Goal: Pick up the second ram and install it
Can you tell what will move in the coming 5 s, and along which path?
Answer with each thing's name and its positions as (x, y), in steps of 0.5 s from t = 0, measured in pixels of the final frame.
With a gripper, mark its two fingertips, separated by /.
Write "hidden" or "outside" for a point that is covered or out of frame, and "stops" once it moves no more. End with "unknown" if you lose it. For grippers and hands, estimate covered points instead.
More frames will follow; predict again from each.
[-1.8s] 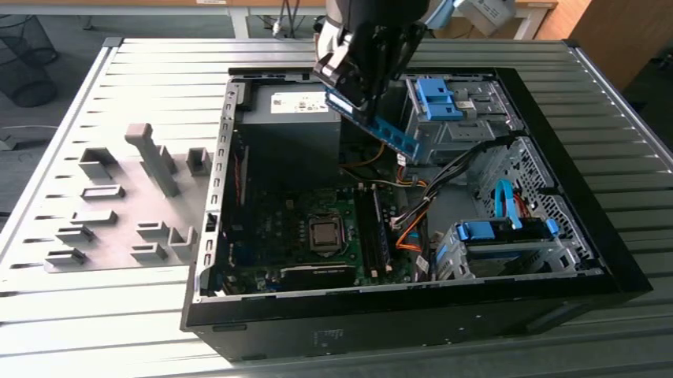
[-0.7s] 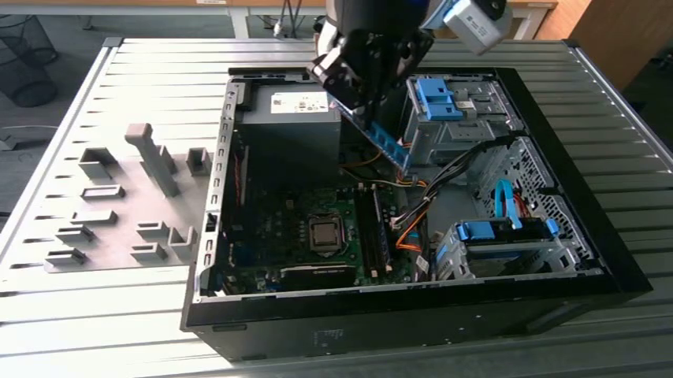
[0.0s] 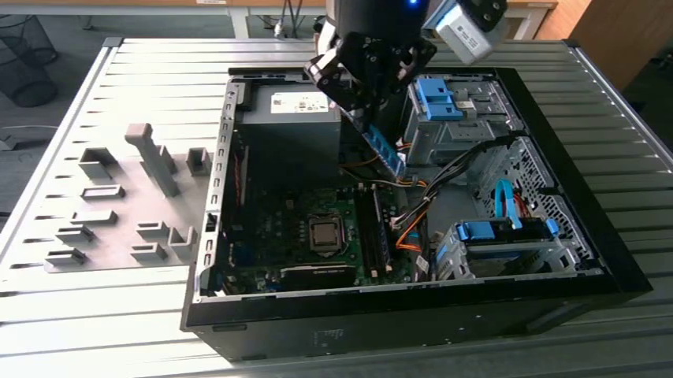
blue RAM stick: (369, 133) (368, 136) (368, 138) (368, 140) (367, 143) (367, 145) (369, 149) (371, 155) stops
gripper: (365, 135)/(362, 136) (365, 137)/(362, 137) (365, 139)/(362, 139) (365, 140)/(362, 140) (365, 140)/(362, 141) (365, 142)/(362, 142) (368, 147)/(365, 147) (369, 152)/(366, 152) stops

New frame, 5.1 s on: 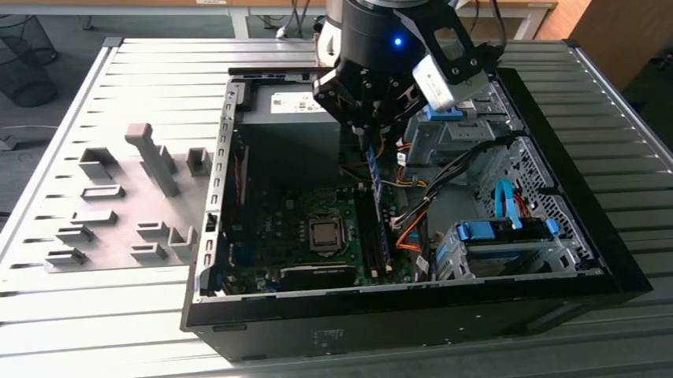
blue RAM stick: (371, 158) (371, 164) (371, 170) (371, 175) (370, 181) (370, 186) (370, 190) (370, 191) stops
gripper: (369, 153)/(366, 153) (369, 160)/(366, 160) (369, 165)/(366, 165) (368, 171)/(365, 171) (367, 177)/(364, 177) (367, 182)/(364, 182) (366, 185)/(363, 185) (366, 186)/(363, 186) (366, 186)/(363, 186) (366, 187)/(363, 187) (366, 194)/(363, 194)

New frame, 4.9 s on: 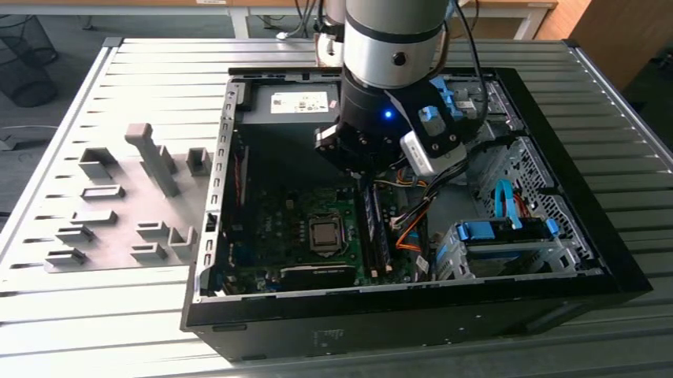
blue RAM stick: (371, 195) (373, 199) (375, 203) (375, 205) (375, 207) (375, 207) (375, 207) (376, 209) (377, 212) (378, 215) (379, 218)
gripper: (366, 193)/(363, 193) (366, 197)/(364, 197) (368, 200)/(365, 200) (367, 203)/(364, 203) (367, 203)/(364, 203) (367, 204)/(364, 204) (367, 204)/(364, 204) (368, 206)/(365, 206) (369, 210)/(366, 210) (369, 213)/(367, 213) (369, 217)/(366, 217)

